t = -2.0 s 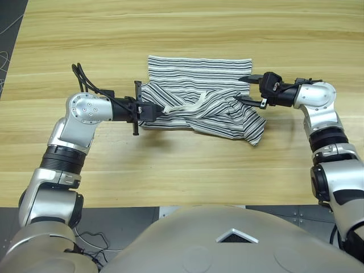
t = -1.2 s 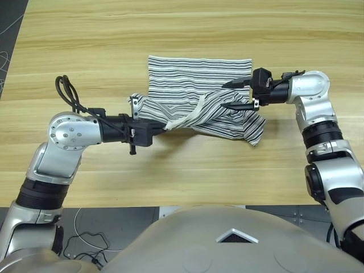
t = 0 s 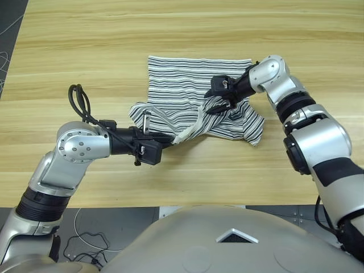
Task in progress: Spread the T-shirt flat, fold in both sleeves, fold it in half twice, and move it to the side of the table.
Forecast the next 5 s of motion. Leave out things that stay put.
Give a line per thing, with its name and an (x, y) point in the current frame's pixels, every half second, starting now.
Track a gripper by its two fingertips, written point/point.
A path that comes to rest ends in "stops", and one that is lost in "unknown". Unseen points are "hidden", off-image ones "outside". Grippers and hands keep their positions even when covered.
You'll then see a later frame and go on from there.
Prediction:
black and white striped T-shirt: (200, 99) (200, 99) (201, 98) (201, 123) (203, 129) (204, 135) (211, 132) (218, 125) stops
left gripper: (175, 139)/(175, 142) (175, 138)/(174, 141) (172, 126)/(172, 129) (164, 168)/(163, 171) (160, 126)/(163, 137) (157, 84)/(162, 104) (166, 64)/(169, 86) (180, 60)/(179, 80) outside outside outside
right gripper: (204, 96)/(206, 112) (206, 101)/(206, 104) (223, 92)/(223, 95) (247, 184)/(249, 188) (242, 144)/(243, 155) (238, 105)/(237, 121) (241, 80)/(239, 98) (246, 64)/(243, 82) (237, 43)/(235, 63) (206, 47)/(205, 65) (207, 54)/(205, 68)

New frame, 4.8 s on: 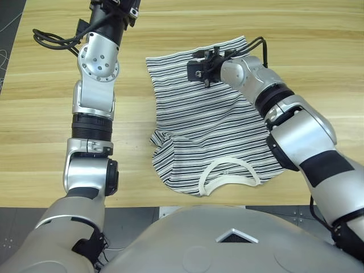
black and white striped T-shirt: (217, 122) (217, 122) (224, 117) (227, 116) (230, 115) stops
left gripper: outside outside outside outside outside (118, 43)/(143, 51) (146, 123)/(159, 131) (150, 128)/(161, 134) (153, 133)/(163, 137) (157, 135)/(167, 138) (162, 138)/(170, 140)
right gripper: (191, 55)/(190, 70) (230, 52)/(227, 65) (262, 49)/(258, 61) (272, 50)/(267, 61) (276, 47)/(271, 59) outside outside outside outside outside outside

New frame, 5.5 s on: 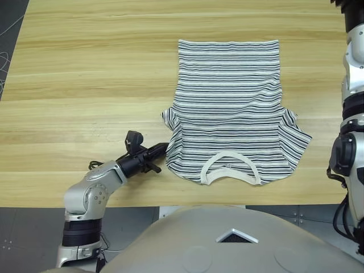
left gripper: (168, 143)/(170, 145) (159, 133)/(162, 134) (150, 122)/(153, 123) (154, 127)/(156, 129) (157, 133)/(159, 134) (161, 139)/(162, 140) (167, 133)/(168, 135) (176, 130)/(178, 132) (189, 131)/(190, 134) (200, 133)/(200, 135) (209, 136)/(209, 139)

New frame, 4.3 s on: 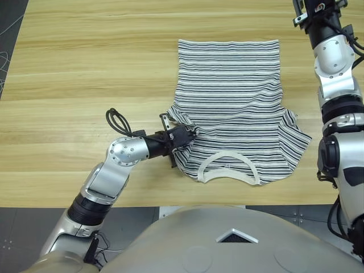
black and white striped T-shirt: (233, 114) (236, 114) (238, 114) (240, 113) (242, 112) (241, 112) (239, 113) (239, 113) (238, 113) stops
left gripper: (196, 131)/(197, 134) (205, 135)/(205, 137) (217, 138)/(217, 140) (234, 142)/(232, 151) (200, 80)/(206, 100) (153, 48)/(168, 66) (158, 75)/(171, 90) (166, 82)/(177, 96) (171, 88)/(181, 101) (173, 90)/(183, 104) (170, 91)/(180, 107)
right gripper: outside outside outside outside (295, 10)/(278, 23) (304, 84)/(296, 94) (309, 136)/(306, 141) (306, 138)/(304, 141) (296, 124)/(294, 127) (267, 140)/(265, 145) (261, 106)/(258, 127)

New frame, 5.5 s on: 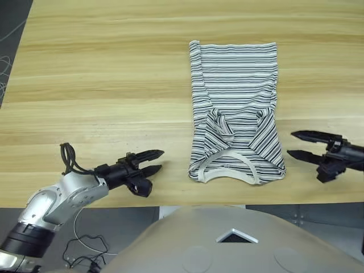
black and white striped T-shirt: (235, 113) (235, 113) (235, 113) (234, 113) (226, 123) (222, 119) (223, 110) (224, 104) (224, 99) stops
left gripper: (164, 152)/(162, 165) (186, 166)/(183, 177) (193, 166)/(192, 173) (193, 171)/(192, 175) (171, 178)/(169, 182) (158, 131)/(157, 135) (156, 98)/(159, 103) (153, 97)/(163, 107) (150, 96)/(166, 110) (158, 102)/(174, 117) (172, 112)/(185, 127)
right gripper: (291, 134)/(287, 151) (282, 156)/(282, 174) (277, 163)/(280, 174) (271, 165)/(273, 171) (274, 177)/(274, 183) (282, 146)/(281, 150) (285, 116)/(284, 122) (285, 111)/(282, 119) (285, 106)/(281, 117) (278, 111)/(274, 123) (267, 124)/(263, 134)

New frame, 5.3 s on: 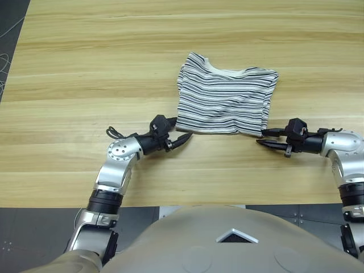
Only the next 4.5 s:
black and white striped T-shirt: (225, 97) (224, 98) (224, 101) (224, 104) (224, 108) (247, 131) (236, 139) (222, 134) (222, 129) (221, 124)
left gripper: (180, 118)/(192, 133) (177, 119)/(182, 125) (164, 108)/(169, 111) (145, 89)/(155, 95) (125, 70)/(142, 78) (124, 70)/(141, 78) (128, 71)/(145, 78) (137, 85)/(151, 93) (147, 106)/(157, 118) (161, 131)/(164, 144)
right gripper: (260, 132)/(256, 140) (266, 136)/(263, 140) (262, 125)/(260, 132) (253, 105)/(250, 119) (244, 85)/(241, 106) (259, 120)/(261, 139) (239, 136)/(243, 154) (230, 135)/(232, 154) (245, 132)/(244, 151) (258, 131)/(255, 150)

